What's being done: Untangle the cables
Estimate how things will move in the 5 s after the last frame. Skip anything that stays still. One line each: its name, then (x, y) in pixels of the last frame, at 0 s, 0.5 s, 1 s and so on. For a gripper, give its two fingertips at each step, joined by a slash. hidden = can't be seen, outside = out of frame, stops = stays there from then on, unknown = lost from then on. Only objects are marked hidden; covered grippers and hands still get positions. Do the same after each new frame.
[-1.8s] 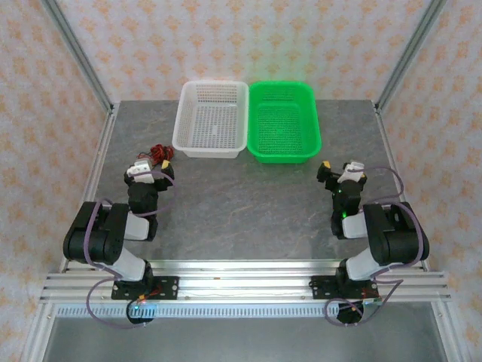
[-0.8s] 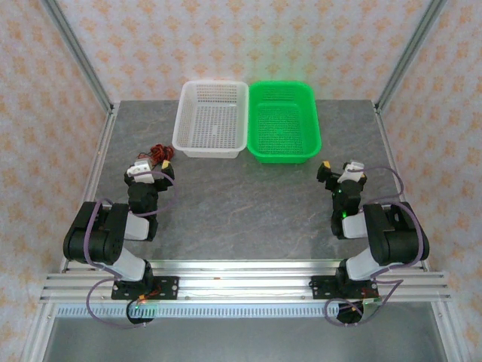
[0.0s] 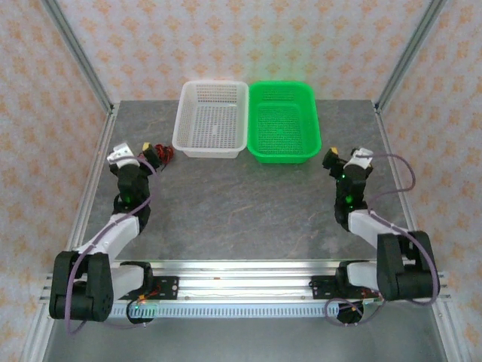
red cable: (159, 154) (159, 154) (160, 155) (163, 160) (173, 179) (184, 198) (226, 206) (249, 211) (252, 213) (251, 210) (249, 207)
red cable: (157, 154) (157, 154) (159, 155) (162, 160) (172, 178) (182, 197) (225, 205) (247, 210) (251, 211) (249, 209) (247, 206)
red cable: (160, 155) (160, 155) (160, 156) (163, 161) (173, 179) (184, 198) (226, 207) (249, 212) (252, 213) (250, 211) (248, 208)
black cable: (158, 155) (158, 155) (159, 157) (161, 163) (171, 182) (181, 201) (223, 208) (246, 213) (250, 214) (248, 212) (246, 208)
black cable: (156, 156) (156, 156) (157, 157) (159, 162) (169, 181) (179, 200) (221, 208) (245, 212) (249, 213) (247, 210) (244, 207)
robot's left gripper: (121, 155)/(144, 145) (128, 146)/(143, 135) (139, 143)/(153, 134) (149, 150)/(162, 143) (151, 163)/(159, 158) (172, 186)/(180, 182) (212, 192)/(220, 188) (247, 181)/(258, 178) (220, 160)/(235, 157) (211, 169)/(227, 167) (211, 172)/(226, 171)
robot's right gripper: (336, 150)/(360, 160) (326, 155)/(350, 164) (321, 160)/(344, 168) (319, 161)/(341, 169) (317, 162)/(339, 170) (316, 161)/(338, 169) (301, 168)/(321, 176) (267, 198)/(285, 203) (265, 212)/(278, 216) (255, 213)/(266, 216) (256, 215)/(258, 216)

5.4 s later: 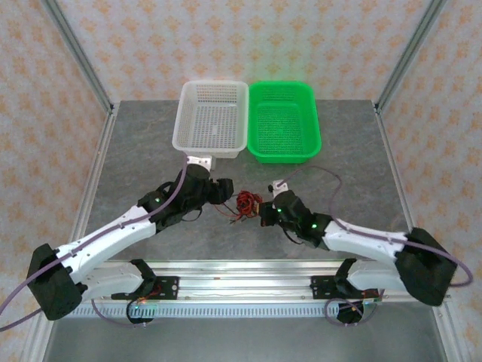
red cable: (247, 204) (253, 195) (257, 190) (260, 192) (264, 194) (261, 195) (261, 196) (263, 197) (263, 198) (259, 198) (254, 199)
red cable: (245, 204) (250, 194) (255, 189) (258, 190) (261, 192) (259, 194) (259, 196) (261, 196) (261, 196) (256, 195) (251, 195)
red cable: (246, 205) (252, 196) (257, 191) (260, 193) (263, 195) (261, 197) (261, 198) (262, 198) (262, 198) (258, 199) (254, 200)
black cable: (244, 206) (250, 196) (255, 191) (259, 194) (262, 196) (260, 197) (260, 198) (261, 198) (262, 198) (258, 198) (253, 198)
black cable: (242, 205) (248, 195) (253, 190) (256, 192) (260, 194) (258, 195) (258, 196) (259, 197) (259, 196) (254, 195) (248, 193)
robot's left gripper: (215, 182)/(230, 183) (231, 190)/(247, 193) (240, 190)/(256, 190) (246, 188)/(262, 188) (251, 183)/(258, 184) (242, 182)/(257, 183) (241, 176)/(253, 177) (250, 188)/(262, 189) (249, 190)/(259, 190) (247, 188)/(248, 188) (237, 182)/(238, 182)
robot's right gripper: (260, 205)/(261, 205) (268, 191)/(268, 191) (269, 188)/(269, 188) (270, 194)/(270, 194) (273, 195)/(273, 194) (273, 194)/(273, 194) (273, 194)/(273, 194) (272, 195)/(272, 195) (271, 197)/(271, 196) (274, 194)/(274, 194) (270, 201)/(276, 202)

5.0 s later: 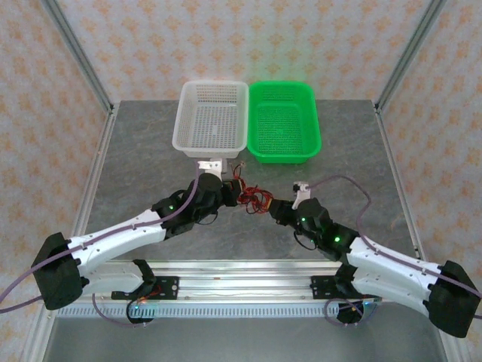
red cable: (255, 198) (250, 205) (247, 206) (246, 202) (244, 198) (240, 198) (236, 208) (232, 216) (226, 219) (222, 219) (235, 209)
red cable: (251, 195) (247, 199) (244, 200) (242, 197) (240, 194) (232, 197) (228, 206) (227, 213) (220, 214) (217, 213) (221, 203)
red cable: (254, 199) (250, 205) (246, 207) (244, 203) (243, 200) (238, 200) (234, 210) (231, 217) (224, 220) (221, 219) (231, 211)
black cable: (253, 198) (249, 201) (244, 202) (243, 199) (242, 197) (240, 201) (234, 212) (225, 221) (218, 222) (215, 222) (242, 211)
black cable: (249, 193) (245, 194) (241, 195) (239, 193) (236, 191) (231, 195) (228, 204) (225, 210) (220, 211) (218, 209) (224, 203)
robot's left gripper: (238, 182)/(238, 181) (238, 182)/(239, 182) (240, 174)/(241, 174) (240, 173)/(241, 173) (219, 167)/(220, 167) (203, 177)/(203, 177) (206, 189)/(207, 189) (213, 187)/(214, 187) (215, 184)/(215, 184) (214, 179)/(214, 179) (195, 183)/(195, 183)
robot's right gripper: (270, 200)/(275, 201) (260, 203)/(271, 200) (251, 203)/(267, 192) (245, 200)/(251, 195) (261, 187)/(261, 187) (277, 185)/(277, 185) (272, 197)/(282, 200) (242, 203)/(255, 207) (223, 215)/(232, 218) (228, 221)/(228, 221) (254, 209)/(254, 209)

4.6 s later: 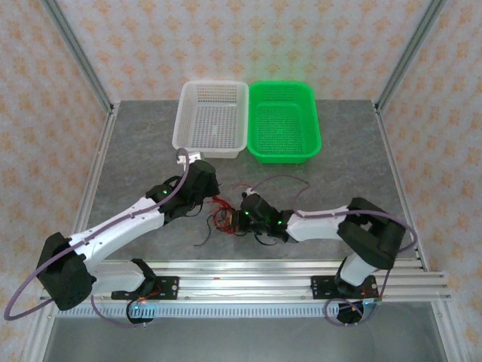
red cable: (225, 216) (239, 206) (252, 209) (251, 210) (251, 210) (252, 209) (253, 209) (257, 206) stops
red cable: (218, 210) (222, 200) (219, 204) (219, 201) (216, 201) stops
red cable: (223, 217) (234, 208) (233, 216) (240, 216) (239, 216) (238, 216) (237, 215) (239, 214) stops
black cable: (221, 224) (250, 206) (263, 209) (267, 204) (267, 204) (267, 204) (266, 204) (272, 201) (279, 201) stops
black cable: (218, 209) (227, 201) (229, 207) (229, 204) (226, 204) (222, 203) (218, 203) (220, 201) (224, 199) stops
robot's left gripper: (209, 178)/(210, 178) (191, 188)/(192, 188) (194, 199)/(200, 197) (188, 197)/(205, 191) (194, 179)/(201, 177) (218, 196)/(218, 196) (203, 202)/(203, 202) (205, 201)/(205, 201) (214, 180)/(223, 179) (205, 165)/(217, 163) (200, 177)/(213, 175)
robot's right gripper: (233, 219)/(233, 219) (262, 204)/(262, 204) (283, 208)/(284, 209) (297, 204)/(306, 210) (262, 202)/(274, 205) (247, 206)/(254, 207) (270, 205)/(275, 207) (300, 206)/(302, 207) (307, 199)/(312, 201) (290, 185)/(300, 189) (286, 197)/(293, 200)

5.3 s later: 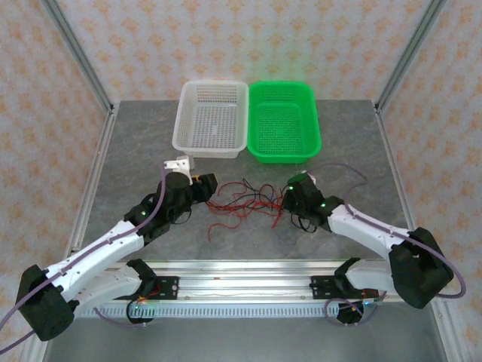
red cable: (260, 204) (261, 201) (258, 200) (258, 199) (265, 192) (283, 168) (302, 128) (296, 94) (288, 88) (289, 103) (286, 118)
red cable: (215, 200) (217, 199) (218, 200) (221, 202) (224, 203) stops
black cable: (281, 203) (279, 201) (269, 199) (263, 198) (265, 199) stops
robot's left gripper: (200, 177)/(213, 175) (205, 178)/(217, 177) (236, 174)/(249, 178) (259, 181)/(270, 188) (265, 184)/(272, 188) (257, 191)/(264, 193) (253, 196)/(259, 198) (256, 174)/(269, 178) (236, 169)/(252, 173) (219, 178)/(241, 184) (216, 180)/(237, 184)
robot's right gripper: (287, 200)/(289, 200) (287, 189)/(287, 189) (274, 180)/(274, 180) (271, 176)/(271, 176) (277, 170)/(277, 170) (298, 144)/(298, 144) (330, 92)/(330, 92) (319, 47)/(320, 47) (300, 44)/(300, 44) (291, 72)/(291, 72) (282, 117)/(282, 117)

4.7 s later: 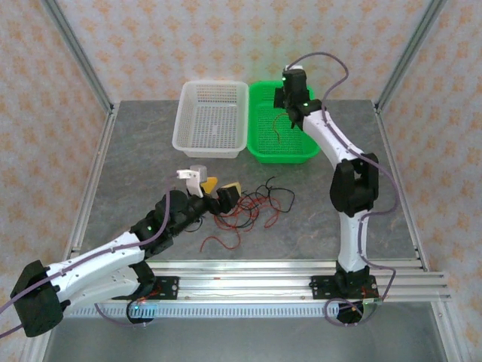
red cable: (287, 110) (285, 123) stops
red cable: (224, 206) (224, 206) (224, 206) (224, 206) (224, 206) (223, 206) (230, 202) (236, 196) (239, 183) (237, 165) (227, 143)
red cable: (242, 222) (242, 222) (242, 222) (242, 222) (242, 222) (242, 222) (249, 221) (255, 221) (255, 221) (252, 218) (242, 209)
black cable: (267, 202) (267, 202) (267, 202) (267, 202) (267, 202) (267, 202) (268, 200) (272, 199) (276, 197) stops
black cable: (224, 207) (224, 207) (224, 207) (224, 207) (224, 207) (224, 207) (230, 206) (236, 205) (238, 203) (236, 195) (235, 192)
robot's left gripper: (217, 179)/(238, 184) (215, 180)/(236, 183) (209, 184)/(229, 183) (215, 200)/(231, 198) (230, 209)/(244, 209) (233, 213)/(239, 213) (244, 204)/(244, 204) (252, 187)/(252, 187) (258, 170)/(258, 170) (249, 147)/(249, 147) (219, 115)/(219, 115)
robot's right gripper: (286, 92)/(286, 92) (279, 125)/(280, 125) (268, 127)/(282, 129) (264, 125)/(286, 127) (282, 155)/(301, 159) (289, 172)/(303, 176) (286, 183)/(296, 186) (265, 195)/(273, 197) (254, 200)/(261, 203) (251, 198)/(258, 201) (251, 196)/(257, 199)

